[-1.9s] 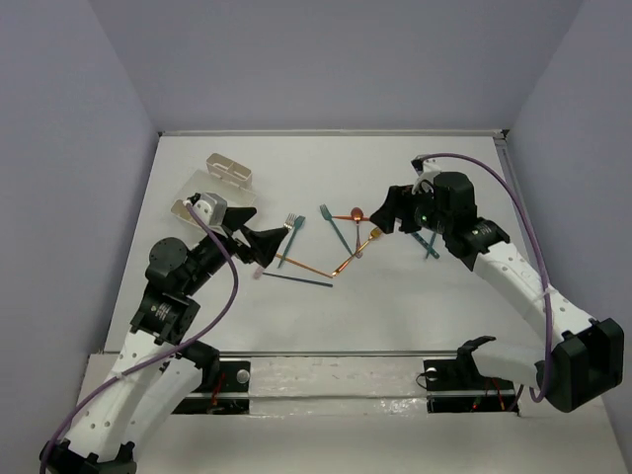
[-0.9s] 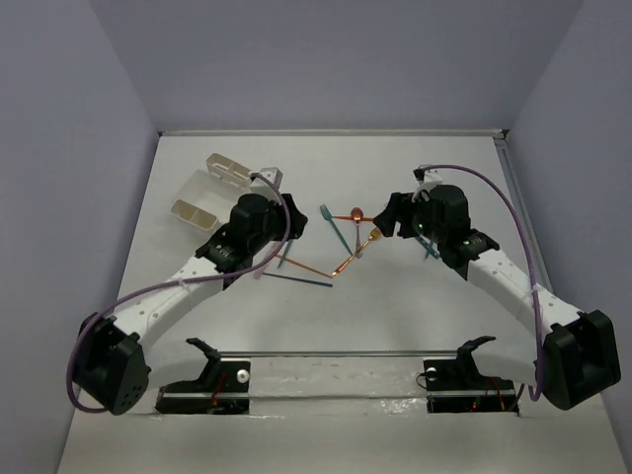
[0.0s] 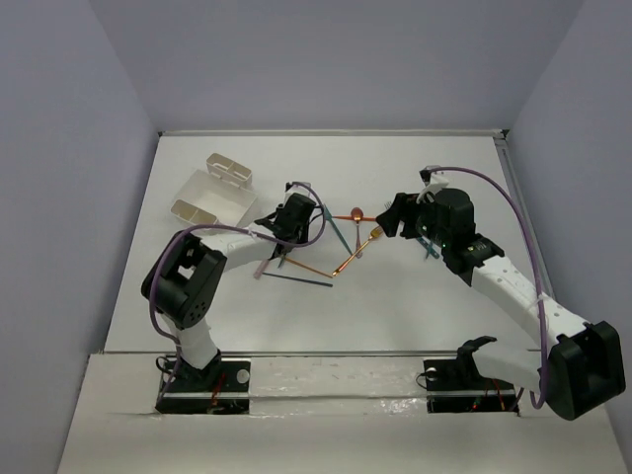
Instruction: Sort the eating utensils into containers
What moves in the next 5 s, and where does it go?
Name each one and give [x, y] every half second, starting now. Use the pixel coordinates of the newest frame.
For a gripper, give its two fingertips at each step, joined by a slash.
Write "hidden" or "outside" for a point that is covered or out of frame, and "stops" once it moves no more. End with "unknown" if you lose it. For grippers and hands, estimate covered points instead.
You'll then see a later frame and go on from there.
teal plastic fork: [291, 241] [291, 241] [296, 241] [300, 226] [238, 170] hidden hidden hidden hidden hidden hidden
robot's left gripper: [291, 233]/[298, 234] [293, 233]/[297, 234] [297, 231]/[301, 231] [303, 220]/[303, 220] [237, 140]/[237, 140] [202, 120]/[202, 120] [203, 116]/[203, 116] [206, 113]/[207, 113] [208, 127]/[210, 127] [197, 133]/[214, 129] [191, 117]/[206, 112]

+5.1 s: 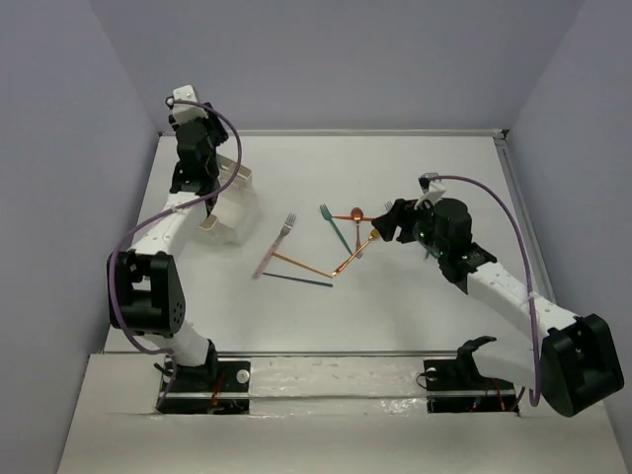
metal fork with pink handle: [275, 245] [275, 245] [275, 245] [275, 245] [276, 245] [249, 150] hidden [205, 119] [208, 125] [210, 131] hidden
robot's left gripper: [199, 119]/[212, 115] [278, 184]/[284, 184] [269, 239]/[283, 239] [275, 238]/[283, 239] [277, 236]/[278, 236] [248, 129]/[249, 129] [202, 107]/[203, 106] [196, 104]/[197, 104] [202, 109]/[203, 109] [203, 120]/[205, 119] [190, 133]/[217, 125]

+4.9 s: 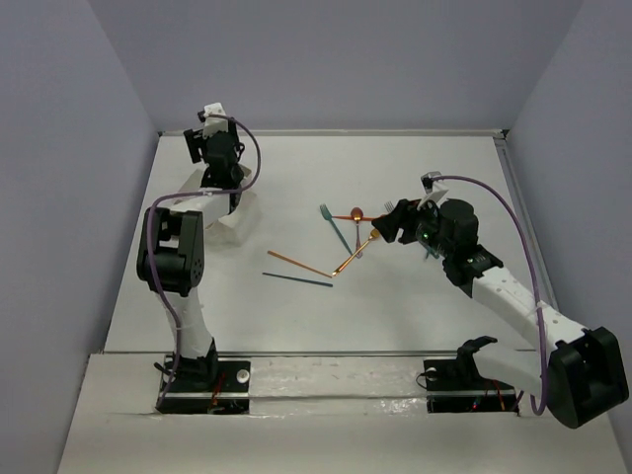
teal plastic fork: [336, 229] [336, 229] [336, 229] [336, 229] [334, 227] [324, 215] [314, 203] [292, 214] [292, 214] [286, 211] [277, 204]
robot's left gripper: [193, 138]/[217, 131] [201, 86]/[230, 78] [284, 151]/[306, 147] [269, 186]/[291, 185] [276, 201]/[291, 198] [272, 197]/[286, 194] [279, 200]/[289, 198] [283, 204]/[292, 202] [287, 203]/[288, 202] [291, 204]/[291, 204] [278, 194]/[278, 194]
robot's right gripper: [372, 220]/[388, 216] [370, 225]/[386, 223] [366, 228]/[381, 227] [348, 243]/[363, 240] [339, 243]/[352, 239] [336, 237]/[337, 237] [320, 216]/[320, 216] [299, 225]/[299, 225] [298, 226]/[298, 226] [296, 228]/[296, 228] [298, 243]/[314, 233]

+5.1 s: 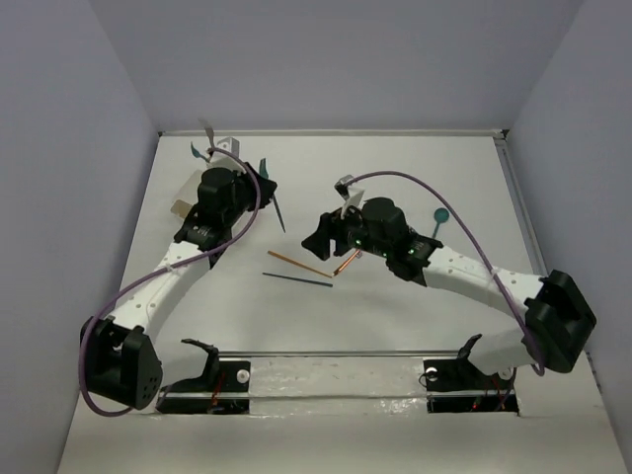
teal plastic fork: [273, 196] [212, 127] hidden hidden hidden hidden hidden hidden [218, 153] stops
robot's left gripper: [273, 184]/[273, 184] [208, 113]/[209, 113] [206, 107]/[206, 107] [208, 117]/[208, 117] [206, 136]/[217, 132] [199, 105]/[229, 95] [248, 99]/[274, 92] [258, 171]/[285, 173] [264, 211]/[291, 218] stops
robot's right gripper: [301, 242]/[318, 232] [335, 256]/[354, 246] [337, 255]/[355, 246] [336, 257]/[354, 248] [337, 257]/[355, 248] [337, 256]/[355, 249] [364, 228]/[373, 228] [394, 233]/[411, 235] [410, 229]/[428, 231] [409, 232]/[425, 232] [411, 231]/[415, 231]

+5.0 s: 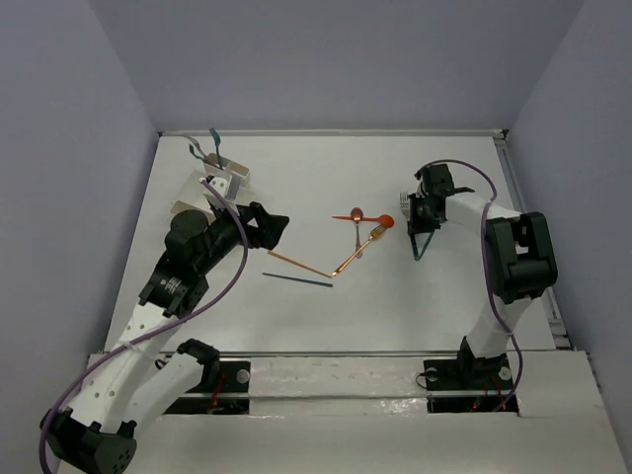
metal fork with dark green handle: [410, 226] [406, 212] [353, 204] [339, 203] [334, 205] [330, 207] [326, 204] [278, 157] hidden hidden hidden
robot's left gripper: [260, 209]/[287, 217] [264, 211]/[290, 219] [290, 216]/[307, 219] [302, 192]/[321, 193] [317, 202]/[336, 203] [331, 204]/[336, 205] [331, 201]/[331, 201] [282, 154]/[283, 154] [212, 120]/[212, 120] [197, 119]/[198, 119] [202, 123]/[203, 123]
robot's right gripper: [411, 231]/[415, 231] [404, 217]/[408, 218] [356, 210]/[359, 210] [339, 211]/[342, 210] [334, 215]/[336, 214] [329, 218]/[331, 217] [329, 217]/[333, 215] [340, 223]/[353, 214] [347, 246]/[361, 239] [345, 249]/[359, 242] [343, 249]/[357, 243]

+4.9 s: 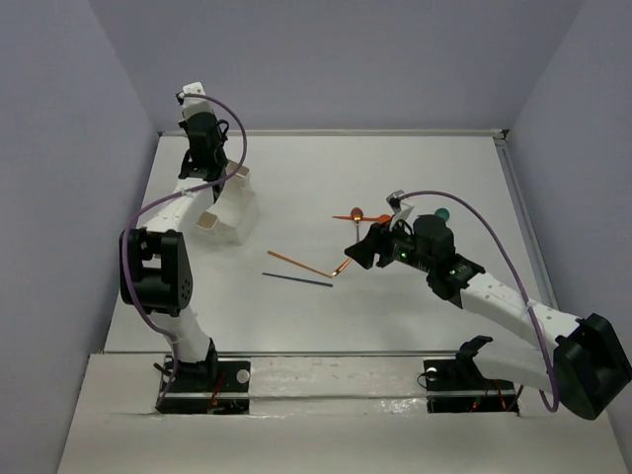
shiny gold fork: [358, 251] [358, 251] [358, 251] [358, 251] [358, 251] [359, 251] [364, 251] [372, 256] [371, 243] [364, 237] [359, 239]
robot's left gripper: [201, 122]/[202, 122] [199, 135]/[212, 130] [196, 120]/[226, 110] [235, 95]/[272, 88] [238, 161]/[270, 159] [245, 184]/[277, 184] [249, 185]/[281, 186] [261, 188]/[290, 191] [314, 221]/[332, 225] [346, 244]/[359, 247] [360, 239]/[362, 239]
robot's right gripper: [344, 250]/[358, 243] [342, 249]/[356, 243] [353, 248]/[370, 247] [361, 231]/[376, 232] [365, 236]/[380, 238] [366, 236]/[378, 238] [372, 236]/[374, 236] [375, 236]/[375, 236] [375, 218]/[375, 218] [363, 216]/[363, 216] [357, 220]/[357, 220]

